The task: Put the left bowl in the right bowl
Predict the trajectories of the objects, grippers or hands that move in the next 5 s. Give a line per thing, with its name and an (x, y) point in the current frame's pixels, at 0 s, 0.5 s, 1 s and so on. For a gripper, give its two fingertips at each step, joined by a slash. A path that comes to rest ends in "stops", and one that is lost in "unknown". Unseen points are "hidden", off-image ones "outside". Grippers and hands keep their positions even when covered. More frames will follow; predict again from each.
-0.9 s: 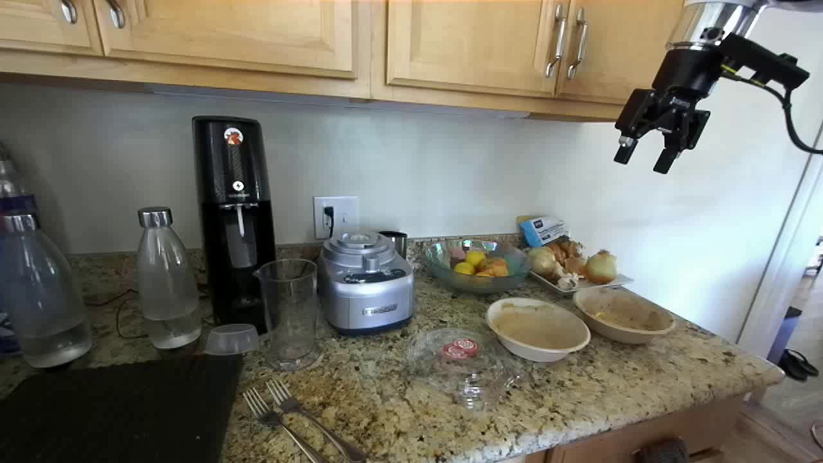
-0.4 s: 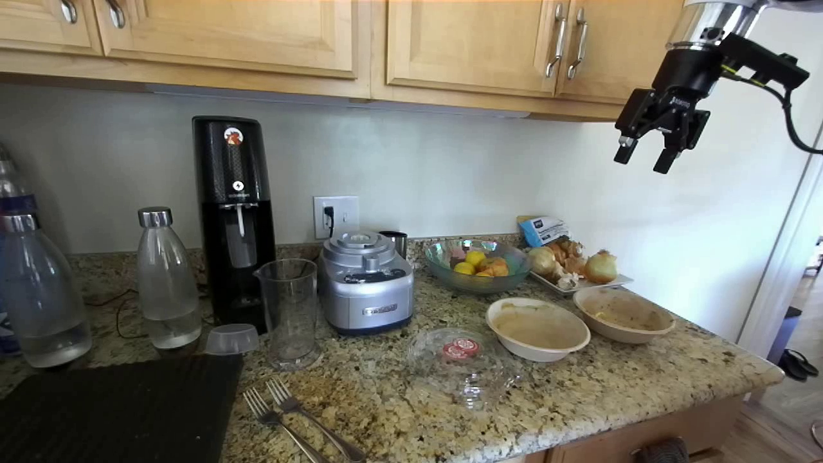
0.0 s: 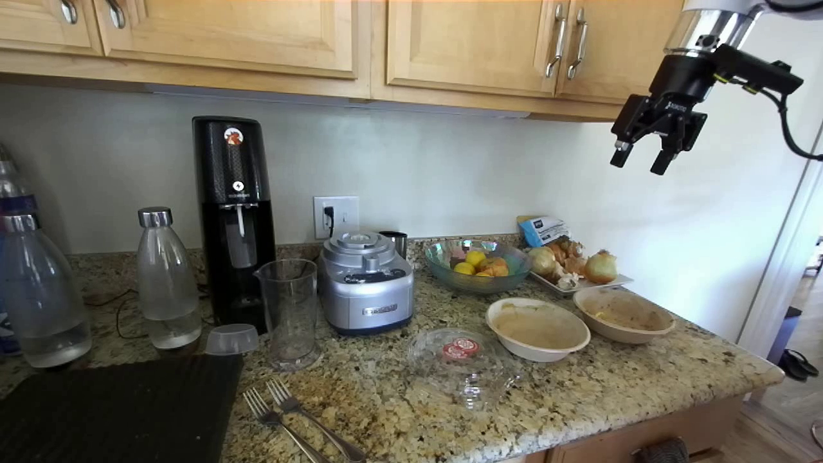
beige paper bowl: (538, 329) (538, 329) (538, 329) (538, 329) (538, 329) (538, 329) (538, 329) (540, 327) (540, 327) (536, 318) (531, 307)
gripper: (654, 172)/(617, 165) (646, 213)/(605, 210) (650, 252)/(606, 251) (649, 255)/(605, 253) (642, 290)/(594, 281) (625, 325)/(578, 311) (624, 327)/(578, 312) (612, 349)/(578, 337) (591, 350)/(580, 346) (577, 339)/(575, 337) (569, 318)/(567, 316)

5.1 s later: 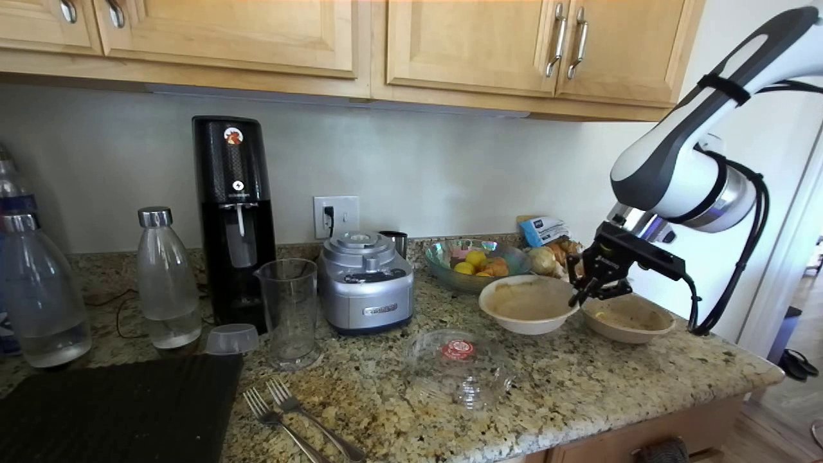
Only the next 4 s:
beige paper bowl: (530, 304) (560, 288) (561, 286) (567, 282) (594, 279) (618, 291) (622, 297) (624, 302) (625, 306)
gripper: (574, 307)/(571, 306) (605, 289)/(603, 288) (607, 290)/(605, 289) (611, 289)/(609, 288) (639, 287)/(637, 286) (662, 298)/(661, 297) (669, 315)/(667, 315) (675, 323)/(661, 313) (693, 325)/(658, 302)

